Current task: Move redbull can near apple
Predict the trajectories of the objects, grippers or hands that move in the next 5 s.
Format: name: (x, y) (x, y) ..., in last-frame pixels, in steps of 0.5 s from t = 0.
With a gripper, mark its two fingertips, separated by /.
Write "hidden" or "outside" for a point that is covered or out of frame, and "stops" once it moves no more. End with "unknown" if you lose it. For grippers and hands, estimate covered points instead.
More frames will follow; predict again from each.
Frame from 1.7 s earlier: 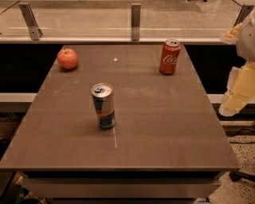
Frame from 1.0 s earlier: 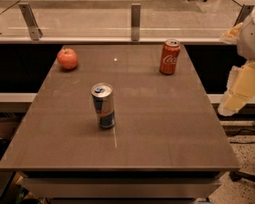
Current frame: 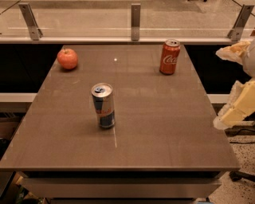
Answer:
robot gripper with yellow fingers: (218, 53)/(217, 125) (206, 61)/(203, 130) (193, 66)/(188, 130) (179, 69)/(173, 128) (165, 73)/(160, 129) (151, 78)/(148, 131) (139, 81)/(136, 134) (130, 83)/(123, 136) (122, 81)/(108, 133) (124, 80)/(108, 131) (125, 78)/(109, 130)

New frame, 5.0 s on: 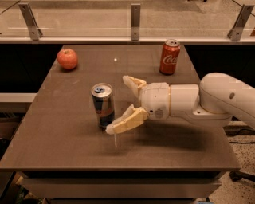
Red Bull can: (104, 106) (104, 106) (104, 106) (104, 105) (103, 104) (102, 102) (100, 98) (93, 85) (84, 71) (76, 61) (73, 56)
robot gripper with yellow fingers: (125, 78)/(109, 130) (117, 74)/(101, 126) (106, 75)/(93, 122) (97, 79)/(87, 117) (92, 84)/(86, 109) (88, 86)/(85, 102) (86, 83)/(84, 98) (79, 70)/(76, 82) (69, 55)/(65, 67) (63, 46)/(57, 56) (62, 41)/(55, 50)

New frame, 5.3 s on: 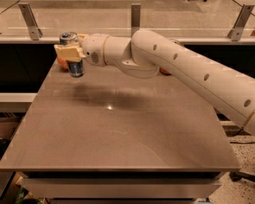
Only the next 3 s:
Red Bull can: (73, 55) (73, 53) (75, 54) (78, 56) (81, 59) (80, 59) (79, 59)
robot gripper with yellow fingers: (63, 40)/(56, 47) (64, 39)/(57, 46) (66, 41)/(60, 47) (69, 43)/(63, 50) (72, 45)/(66, 53) (71, 45)/(65, 53) (70, 45)/(64, 53)

